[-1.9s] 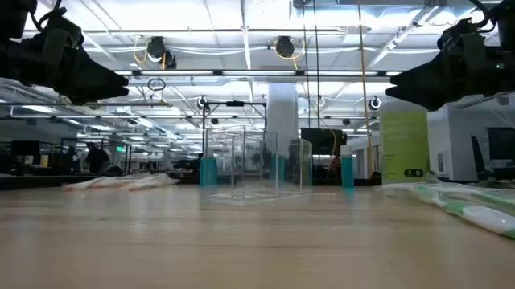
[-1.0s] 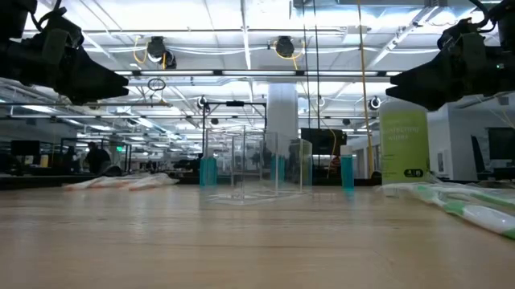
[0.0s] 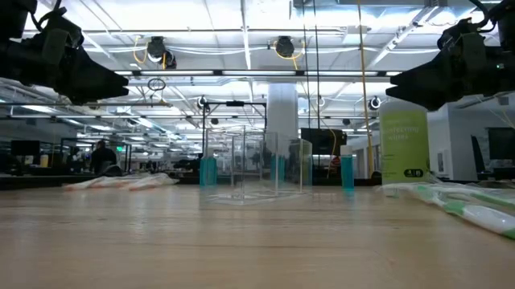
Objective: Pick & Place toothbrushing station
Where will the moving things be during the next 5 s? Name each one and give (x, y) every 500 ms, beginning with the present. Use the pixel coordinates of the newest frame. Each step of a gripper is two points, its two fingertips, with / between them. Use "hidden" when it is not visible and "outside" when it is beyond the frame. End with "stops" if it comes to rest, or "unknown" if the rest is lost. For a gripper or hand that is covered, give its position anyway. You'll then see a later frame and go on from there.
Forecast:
robot's right gripper: (394, 94)/(390, 102) (394, 94)/(390, 102) (394, 94)/(390, 102) (394, 94)/(390, 102) (394, 94)/(390, 102) (392, 102)/(390, 98) (391, 103)/(388, 87) outside/(435, 0) outside/(426, 1) outside/(402, 20) outside/(407, 9)

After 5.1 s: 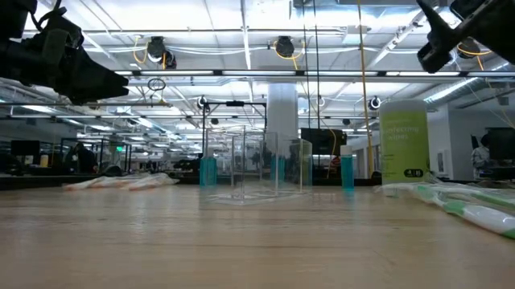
wrapped green toothbrush: hidden hidden hidden hidden hidden hidden (445, 123) (344, 79) (298, 82) (284, 103) (288, 120)
robot's right gripper: outside outside outside outside outside outside (437, 87)/(437, 87) (331, 18)/(331, 18) (297, 49)/(297, 49) (287, 82)/(287, 82) (292, 97)/(292, 97)

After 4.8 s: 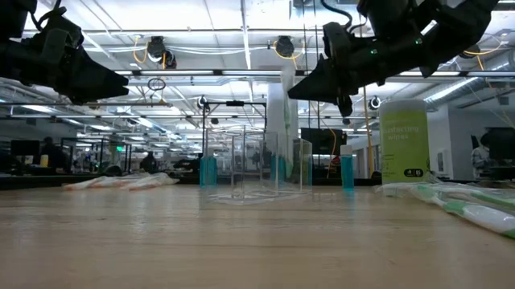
wrapped green toothbrush: (288, 116) (287, 126) (286, 136) (286, 145) stops
wrapped green toothbrush: (437, 191) (437, 191) (437, 191) (437, 191) (437, 191) (438, 191) (437, 190) (412, 165) (361, 137) (302, 115) (279, 111)
robot's right gripper: (290, 93)/(290, 93) (292, 102)/(292, 102) (286, 110)/(288, 113) (281, 90)/(286, 102) (367, 126)/(374, 129) (383, 178)/(390, 176) (384, 183)/(390, 181) (353, 157)/(353, 158) (287, 11)/(287, 12) (262, 42)/(263, 43) (262, 61)/(262, 62)

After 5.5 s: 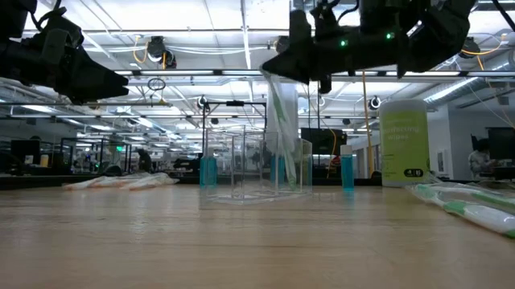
wrapped green toothbrush: (281, 119) (285, 126) (290, 134) (292, 137) stops
wrapped green toothbrush: (479, 197) (479, 197) (479, 197) (479, 197) (479, 197) (479, 197) (478, 197) (477, 197) (478, 198) (476, 198) (460, 166)
robot's right gripper: (266, 69)/(266, 69) (274, 84)/(274, 84) (284, 92)/(284, 92) (281, 94)/(287, 97) (287, 77)/(295, 78) (346, 77)/(352, 78) (440, 146)/(451, 150) (447, 173)/(460, 180) (448, 179)/(461, 183) (458, 181)/(462, 183) (445, 165)/(446, 165)

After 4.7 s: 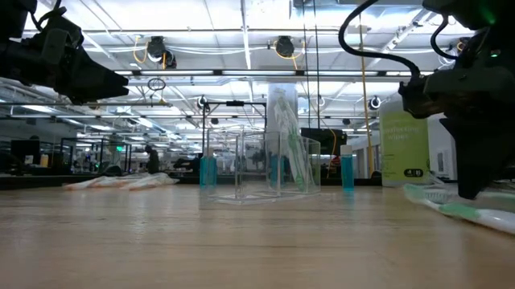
wrapped green toothbrush: (475, 198) (451, 144) (311, 55) (314, 84) (305, 98) (307, 114) (308, 130) (309, 136) stops
robot's right gripper: (464, 183)/(464, 183) (396, 115)/(396, 115) (307, 27)/(307, 28) (314, 53)/(314, 53) (302, 74)/(302, 74) (306, 96)/(307, 96) (308, 106)/(308, 107) (307, 106)/(309, 108) (305, 99)/(311, 106) outside/(318, 20) (391, 19)/(376, 58)

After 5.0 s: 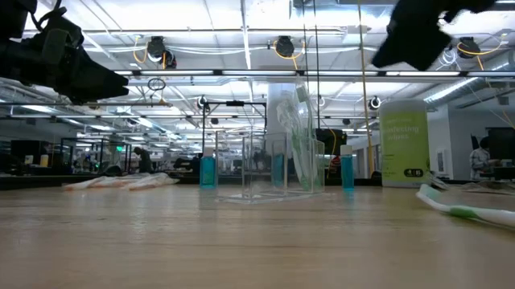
green and white toothbrush: (472, 212) (472, 211) (470, 206) (465, 207) (459, 208) (453, 209) (443, 199) (432, 187) (397, 136) (309, 74) (295, 87)
robot's right gripper: (391, 19)/(376, 58) outside/(503, 190) (513, 127)/(498, 154) (430, 175)/(431, 175) (420, 193)/(421, 192) (393, 169)/(395, 173) (394, 199)/(395, 198) (383, 194)/(383, 194) (321, 96)/(321, 96) (285, 28)/(285, 29) (273, 55)/(273, 55)

